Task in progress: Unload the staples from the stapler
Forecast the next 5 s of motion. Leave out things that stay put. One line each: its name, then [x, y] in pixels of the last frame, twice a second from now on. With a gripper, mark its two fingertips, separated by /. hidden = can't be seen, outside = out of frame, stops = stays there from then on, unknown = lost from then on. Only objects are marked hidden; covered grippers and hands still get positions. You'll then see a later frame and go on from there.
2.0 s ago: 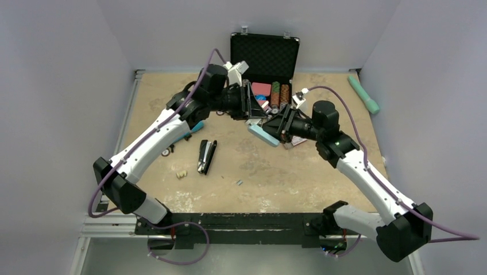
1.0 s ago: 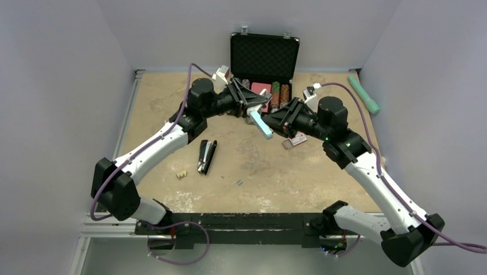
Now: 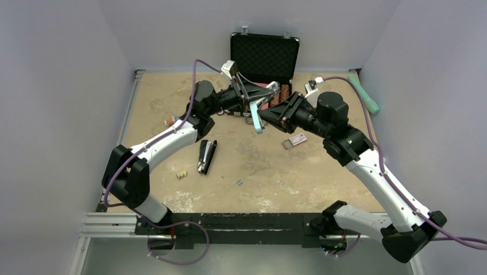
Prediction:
light blue stapler: [259, 109] [257, 112] [241, 131] [231, 149] [233, 157] [235, 161] [235, 159] [234, 142] [239, 137] [251, 140] [255, 119]
robot's left gripper: [273, 96]/[273, 91] [266, 98]/[269, 94] [237, 117]/[244, 114] [225, 138]/[232, 138] [227, 148]/[233, 148] [229, 147]/[235, 148] [229, 147]/[235, 148] [229, 137]/[236, 138] [235, 152]/[241, 149] [253, 144]/[257, 139] [259, 116]/[261, 110]
robot's right gripper: [259, 113]/[260, 116] [255, 115]/[257, 118] [241, 133]/[242, 135] [235, 151]/[237, 153] [235, 166]/[237, 168] [238, 168]/[241, 170] [242, 169]/[245, 171] [248, 147]/[261, 152] [261, 141]/[274, 147] [260, 131]/[272, 137] [264, 110]/[268, 124]

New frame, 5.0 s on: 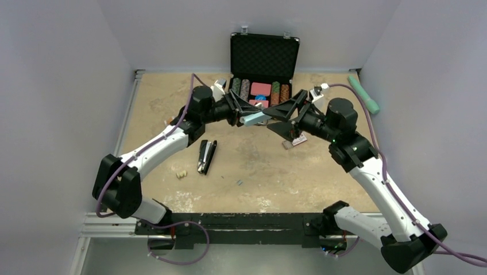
light blue stapler: [255, 118] [256, 115] [256, 119] [255, 120] [258, 123] [268, 125] [292, 138] [302, 149] [310, 153] stops
robot's left gripper: [259, 116]/[261, 110] [259, 112]/[260, 107] [258, 115]/[260, 110] [256, 120]/[260, 111] [249, 124]/[257, 113] [226, 125]/[240, 118] [204, 134]/[224, 133] [193, 132]/[214, 132] [197, 130]/[217, 128] [196, 121]/[218, 120] [193, 133]/[215, 133]
robot's right gripper: [264, 110]/[268, 124] [266, 111]/[268, 125] [261, 107]/[263, 114] [262, 107]/[263, 112] [263, 112]/[265, 117] [269, 119]/[273, 124] [295, 132]/[300, 135] [303, 146]/[308, 150] [312, 144]/[324, 156] [297, 122]/[316, 131] [263, 122]/[281, 118]

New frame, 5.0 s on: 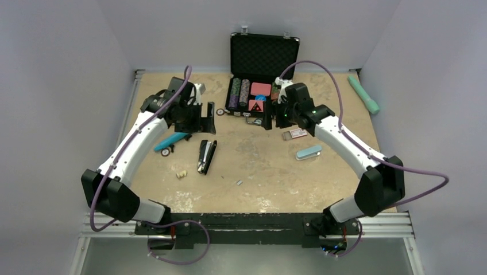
robot's left gripper: [193, 132]/[215, 132] [186, 132]/[208, 131] [184, 139]/[205, 136] stops
robot's right gripper: [262, 125]/[280, 121] [247, 163]/[262, 152] [235, 183]/[248, 169] [234, 185]/[246, 172] [235, 183]/[243, 174] [237, 184]/[244, 176] [235, 182]/[241, 176] stops

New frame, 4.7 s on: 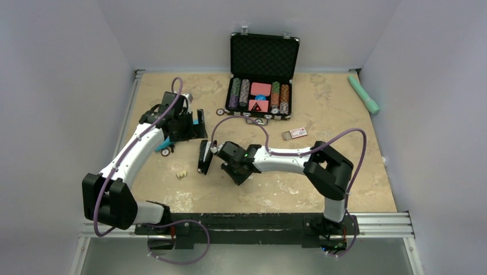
robot's right gripper: [237, 181]/[239, 179] [237, 181]/[240, 179] [239, 174]/[241, 172] [241, 157]/[243, 155] [259, 132]/[262, 131] [279, 125]/[282, 126] [291, 127]/[294, 129] [288, 131]/[290, 133] stops

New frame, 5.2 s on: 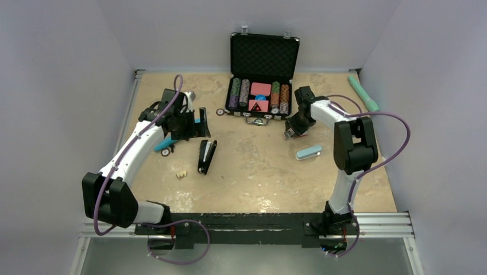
strip of staples: [287, 134] [288, 136] [288, 136] [288, 136] [288, 136] [287, 137] [281, 144] [271, 150] stops
small red and white staple box: [295, 134] [295, 134] [295, 134] [295, 134] [295, 134] [294, 134] [287, 138] [275, 144] stops
robot's left gripper: [189, 138]/[210, 135] [189, 138]/[210, 135] [189, 137]/[210, 134] [188, 136]/[209, 133] [188, 136]/[209, 133] [187, 136]/[208, 133] [187, 136]/[208, 133] [192, 137]/[212, 135] [223, 145]/[233, 146] [245, 155]/[245, 155] [254, 157]/[254, 157]
robot's right gripper: [288, 130]/[292, 136] [290, 120]/[295, 124] [309, 111]/[323, 123] [301, 121]/[316, 134] [299, 124]/[312, 136] [299, 127]/[308, 136] [292, 131]/[296, 134] [270, 131]/[286, 140] [283, 118]/[286, 119] [279, 123]/[281, 123] [279, 131]/[280, 131]

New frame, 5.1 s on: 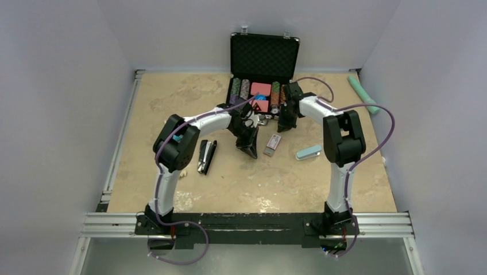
small red and white staple box: [272, 145] [272, 146] [271, 148] [270, 149] [270, 150] [269, 151] [267, 152] [264, 152] [262, 154] stops
robot's left gripper: [257, 158]/[257, 158] [259, 160]/[259, 160] [264, 160]/[264, 160] [263, 160]/[263, 160] [263, 160]/[263, 160] [263, 160]/[263, 160] [262, 160]/[262, 160] [259, 161]/[259, 161] [251, 156]/[251, 156] [247, 152]/[247, 152] [245, 157]/[245, 157]
robot's right gripper: [279, 131]/[279, 131] [278, 135]/[279, 135] [277, 138]/[278, 138] [275, 140]/[275, 140] [273, 141]/[273, 141] [272, 143]/[272, 143] [269, 145]/[270, 145] [266, 145]/[273, 147] [270, 151]/[277, 152] [281, 153]/[281, 153] [279, 153]/[279, 153]

